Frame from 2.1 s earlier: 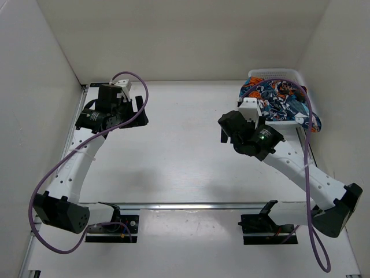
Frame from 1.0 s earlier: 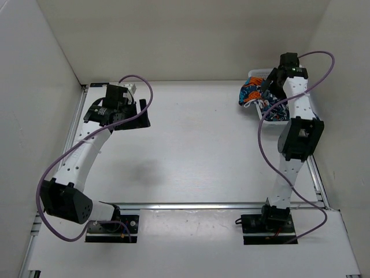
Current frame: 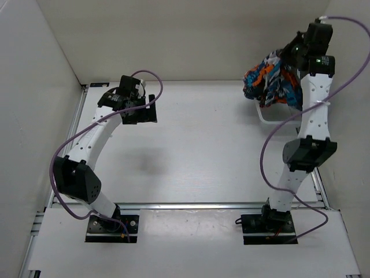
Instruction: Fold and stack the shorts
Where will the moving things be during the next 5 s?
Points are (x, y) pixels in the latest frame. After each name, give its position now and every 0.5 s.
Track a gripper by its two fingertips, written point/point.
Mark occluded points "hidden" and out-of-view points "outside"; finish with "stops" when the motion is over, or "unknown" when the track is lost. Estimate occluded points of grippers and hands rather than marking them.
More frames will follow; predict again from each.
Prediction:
patterned blue and orange shorts: (274, 81) (213, 110) (183, 157) (182, 159) (184, 157) (181, 100) (179, 110) (197, 123) (200, 125) (204, 129) (206, 138)
robot's left gripper: (137, 122)/(155, 120) (104, 113)/(124, 106) (117, 148)/(135, 140) (120, 168)/(135, 157) (131, 160)/(132, 160) (132, 65)/(132, 65) (147, 150)/(163, 141) (131, 128)/(142, 121) (134, 141)/(146, 133) (133, 142)/(146, 135) (134, 166)/(151, 158)
robot's right gripper: (277, 54)/(277, 54) (216, 74)/(222, 74) (211, 142)/(228, 143) (163, 182)/(180, 175) (175, 172)/(175, 172) (207, 59)/(207, 59) (233, 127)/(246, 127) (211, 151)/(224, 151) (178, 169)/(188, 165) (210, 178)/(210, 178) (214, 181)/(234, 181)

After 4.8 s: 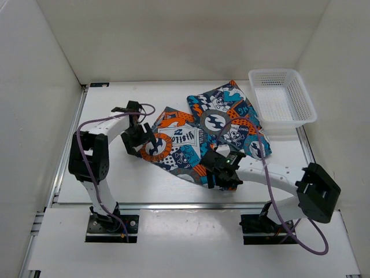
patterned blue and orange shorts: (206, 138) (206, 138) (206, 138) (206, 126) (200, 122) (176, 114) (165, 119) (170, 144) (179, 141) (179, 135) (184, 149)
robot's left gripper: (139, 156)/(154, 148) (135, 163)/(149, 154) (144, 157)/(144, 157) (145, 147)/(145, 147) (133, 127)/(133, 127) (107, 92)/(107, 92) (73, 84)/(73, 84) (86, 79)/(86, 79) (127, 80)/(127, 80) (128, 86)/(128, 86) (142, 135)/(142, 135)
robot's right gripper: (215, 185)/(233, 182) (219, 172)/(235, 181) (221, 183)/(229, 196) (228, 173)/(228, 173) (219, 146)/(219, 146) (222, 107)/(222, 107) (254, 104)/(254, 104) (255, 105)/(255, 105) (226, 104)/(226, 104) (219, 105)/(219, 105) (236, 128)/(236, 128)

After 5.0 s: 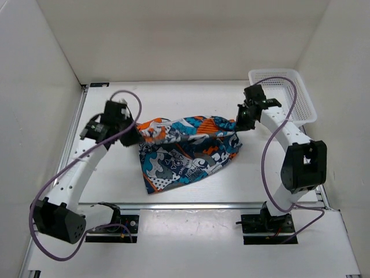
patterned blue and orange shorts: (185, 151) (191, 163) (196, 163) (197, 168) (197, 170) (197, 168) (183, 154) (177, 148) (175, 147) (183, 152) (192, 151)
robot's left gripper: (144, 140)/(144, 140) (153, 174)/(153, 174) (151, 144)/(151, 144) (149, 188)/(152, 186) (140, 179)/(157, 170) (152, 178)/(153, 178) (145, 154)/(145, 154) (132, 150)/(137, 147) (133, 149)/(135, 148) (140, 161)/(140, 161) (138, 158)/(138, 157)
robot's right gripper: (236, 130)/(236, 130) (246, 154)/(246, 154) (251, 131)/(251, 131) (252, 159)/(257, 161) (245, 153)/(262, 162) (242, 165)/(249, 169) (224, 148)/(237, 154) (227, 152)/(240, 161) (225, 158)/(225, 158) (238, 151)/(238, 151) (247, 139)/(247, 139)

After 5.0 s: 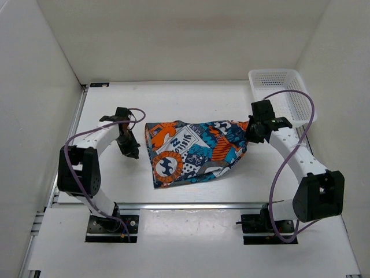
patterned blue and orange shorts: (193, 151) (192, 152) (182, 154) (180, 155) (179, 155) (179, 155) (176, 155) (162, 153) (153, 156) (153, 156) (158, 152)
robot's left gripper: (138, 158)/(138, 157) (151, 156)/(151, 156) (152, 156)/(152, 156) (152, 156)/(152, 156) (143, 155)/(147, 153) (148, 135)/(164, 132) (163, 146)/(171, 146) (155, 135)/(155, 135) (129, 155)/(141, 150) (123, 156)/(134, 149) (133, 151)/(134, 151)
robot's right gripper: (247, 139)/(247, 139) (237, 132)/(237, 132) (192, 134)/(192, 134) (171, 144)/(171, 144) (156, 150)/(171, 141) (198, 148)/(209, 147) (207, 146)/(220, 146) (210, 147)/(222, 147) (203, 151)/(220, 150) (178, 157)/(191, 155) (184, 156)/(184, 156)

